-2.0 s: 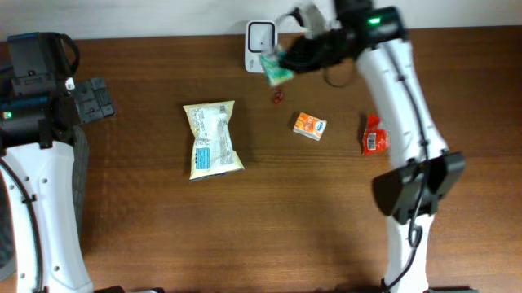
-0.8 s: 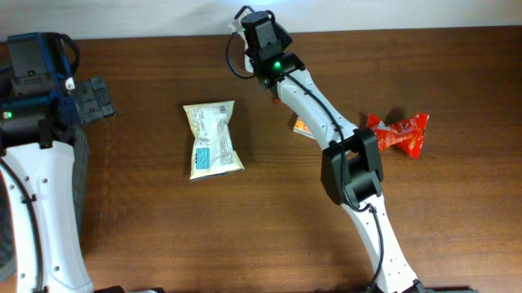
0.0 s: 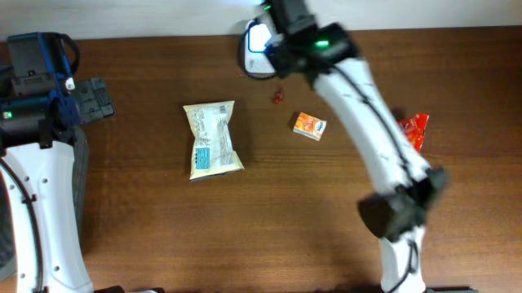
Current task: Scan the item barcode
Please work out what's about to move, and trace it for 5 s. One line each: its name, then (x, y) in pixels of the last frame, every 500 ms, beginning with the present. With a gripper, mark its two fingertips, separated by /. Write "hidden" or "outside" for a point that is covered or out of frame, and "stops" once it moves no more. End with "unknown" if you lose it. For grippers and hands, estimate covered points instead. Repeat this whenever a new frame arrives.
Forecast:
small teal tissue pack: hidden (369, 116) (357, 121) stops
small orange tissue pack: (310, 126) (310, 126) (310, 126) (310, 126) (312, 138) (262, 155) (288, 152) (308, 149) (308, 150) hidden hidden
robot's right gripper: (286, 47)/(287, 46) (377, 115)/(384, 117) (344, 103)/(361, 103) (301, 137)/(316, 124) (311, 139)/(311, 139) (265, 157)/(265, 157) (307, 149)/(320, 154) (307, 132)/(324, 126) (311, 137)/(322, 136) (327, 140)/(328, 140) (311, 144)/(314, 142)

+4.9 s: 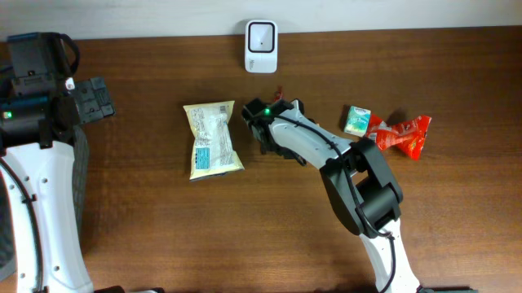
small orange tissue pack: hidden hidden hidden (307, 151) (314, 129) (317, 74) (280, 15) hidden hidden (362, 125) (356, 137)
robot's right gripper: (318, 141)/(318, 141) (270, 159)/(284, 151) (317, 132)/(331, 129) (312, 149)/(313, 148) (323, 116)/(323, 116) (338, 101)/(338, 102) (289, 19)/(289, 19) (270, 31)/(270, 30) (259, 33)/(259, 33) (339, 83)/(339, 83) (349, 103)/(373, 106)

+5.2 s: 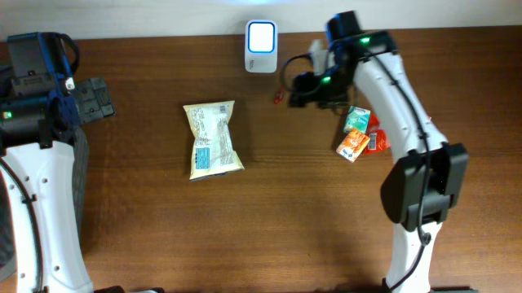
pale yellow snack bag: (212, 140) (213, 141) (216, 148) (219, 151) (195, 164) (232, 123) hidden (310, 21) (284, 24) (283, 24) (317, 51)
robot's right gripper: (285, 106)/(311, 106) (200, 153)/(221, 146) (238, 149)/(265, 145) (238, 132)/(259, 132) (213, 160)/(215, 160) (249, 117)/(249, 117) (310, 73)/(310, 73) (305, 2)/(305, 2) (282, 22)/(282, 22) (282, 24)/(282, 23) (408, 67)/(408, 67)

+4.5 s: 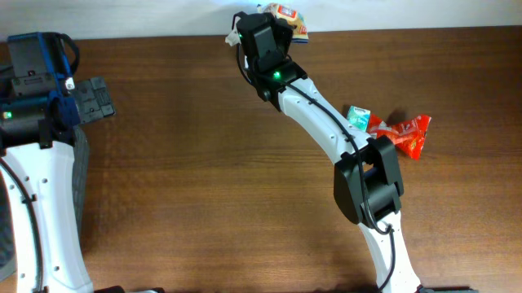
small teal tissue pack: (357, 120) (352, 121) (347, 121) (343, 122) stops
pale yellow snack bag: (283, 24) (317, 51) (352, 79) (379, 101) stops
robot's right gripper: (282, 24)/(282, 23) (408, 67)/(408, 67) (420, 124)/(443, 138) (371, 74)/(398, 79) (353, 92)/(380, 89) (355, 163)/(401, 158) (366, 169)/(409, 171) (358, 190)/(396, 189) (380, 162)/(426, 167) (377, 179)/(420, 185) (378, 172)/(421, 177)

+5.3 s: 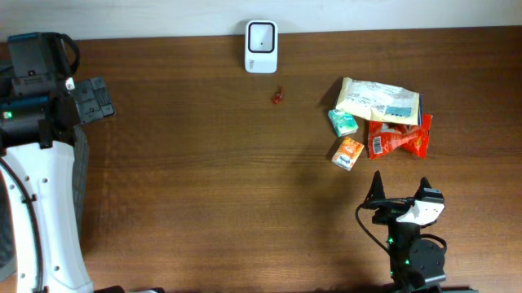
robot's left gripper: (40, 113)/(94, 97) (40, 113)/(94, 97) (70, 119)/(117, 104) (115, 170)/(154, 158) (115, 170)/(154, 158) (132, 231)/(170, 220) (122, 215)/(162, 204) (132, 198)/(176, 193) (131, 187)/(175, 184) stops

